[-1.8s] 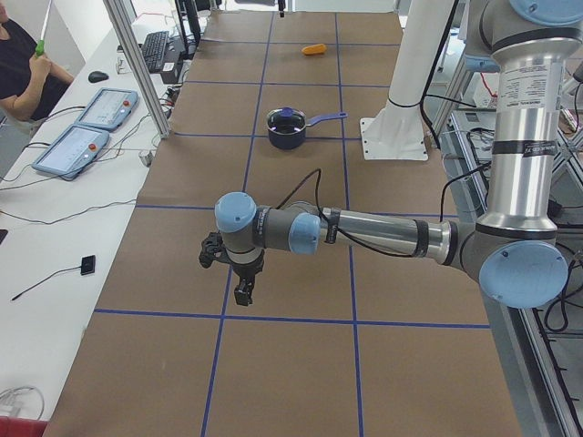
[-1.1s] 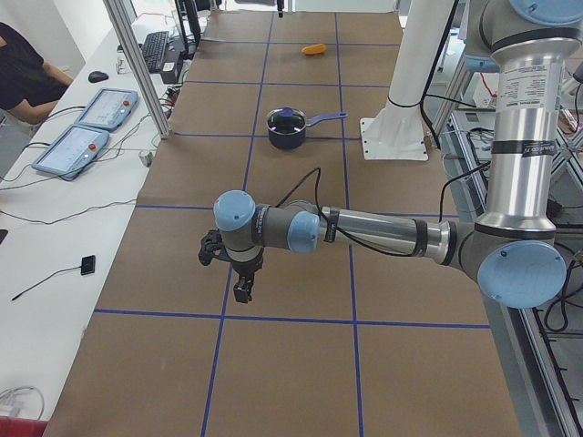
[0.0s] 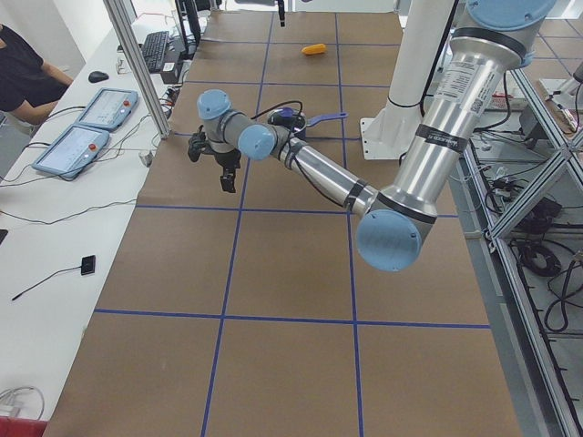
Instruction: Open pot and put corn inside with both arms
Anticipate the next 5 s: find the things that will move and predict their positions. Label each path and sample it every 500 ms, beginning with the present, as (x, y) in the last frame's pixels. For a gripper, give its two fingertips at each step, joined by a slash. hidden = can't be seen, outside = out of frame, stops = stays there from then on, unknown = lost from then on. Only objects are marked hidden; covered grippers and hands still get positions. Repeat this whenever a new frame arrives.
yellow corn cob: (314, 49) (314, 49) (314, 49) (314, 49) hidden hidden hidden hidden hidden (303, 50) (298, 49)
left gripper: (228, 192)/(232, 191) (241, 146)/(244, 144) (254, 128)/(256, 126) (264, 116)/(266, 113) (267, 113)/(268, 109) (270, 111)/(271, 107) (275, 112)/(276, 108) (280, 113)/(280, 109) stops
right gripper: (281, 26)/(284, 25) (295, 33)/(297, 31) (301, 38)/(303, 35) (306, 42)/(308, 39) (311, 47)/(314, 44) (314, 50)/(317, 47) (311, 51)/(313, 48) (308, 52)/(310, 48) (304, 51)/(306, 48) (301, 51)/(303, 47) (297, 51)/(299, 47)

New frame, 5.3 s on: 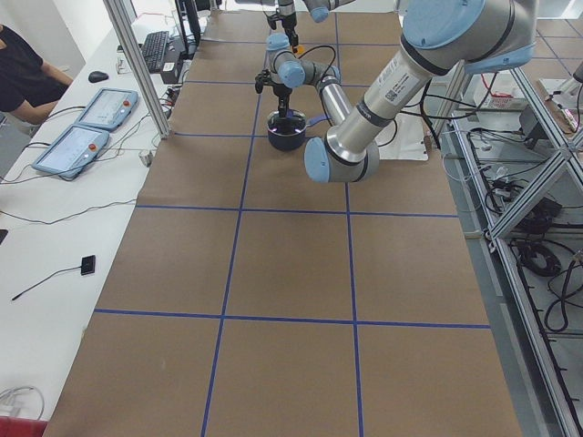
glass lid with blue knob: (286, 118) (286, 119) (285, 119) (285, 119) (275, 128) (265, 138) (254, 147) (243, 181) (246, 201) (253, 215) (258, 226)
yellow corn cob: (295, 49) (293, 49) (290, 49) (288, 49) hidden hidden hidden (285, 117) (286, 123) (286, 130) (287, 135)
left gripper: (283, 117)/(284, 113) (283, 117)/(284, 112) (282, 116)/(284, 112) (282, 116)/(283, 111) (271, 125)/(274, 120) (259, 135)/(264, 130) (247, 145)/(253, 139) (232, 179)/(243, 172) (233, 199)/(245, 191) (240, 214)/(252, 206) (244, 225)/(256, 217)
right gripper: (295, 51)/(297, 47) (292, 51)/(294, 47) (289, 50)/(292, 47) (286, 50)/(289, 46) (288, 62)/(290, 58) (290, 74)/(292, 70) (291, 86)/(294, 82) (289, 112)/(292, 108) (283, 108)/(286, 104) (276, 94)/(279, 90) (272, 83)/(274, 81)

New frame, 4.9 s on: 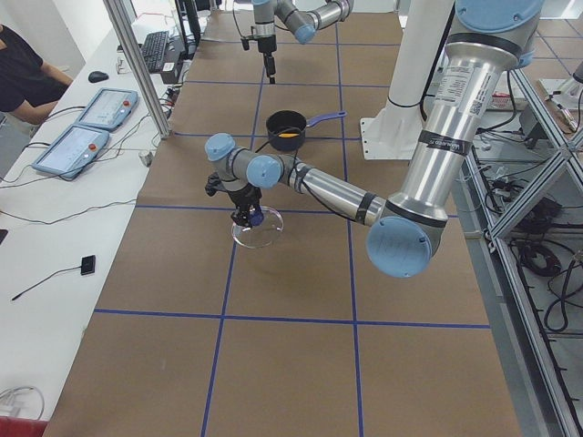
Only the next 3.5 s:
left gripper: (244, 225)/(256, 217) (245, 227)/(256, 219) (245, 229)/(255, 221) (241, 229)/(250, 221) (235, 228)/(243, 221) (227, 235)/(235, 229) (214, 264)/(223, 258) (206, 283)/(214, 278)
right gripper: (271, 84)/(274, 81) (272, 82)/(275, 79) (272, 80)/(275, 78) (272, 77)/(274, 75) (270, 74)/(273, 72) (267, 66)/(270, 65) (256, 46)/(259, 45) (250, 33)/(252, 32)

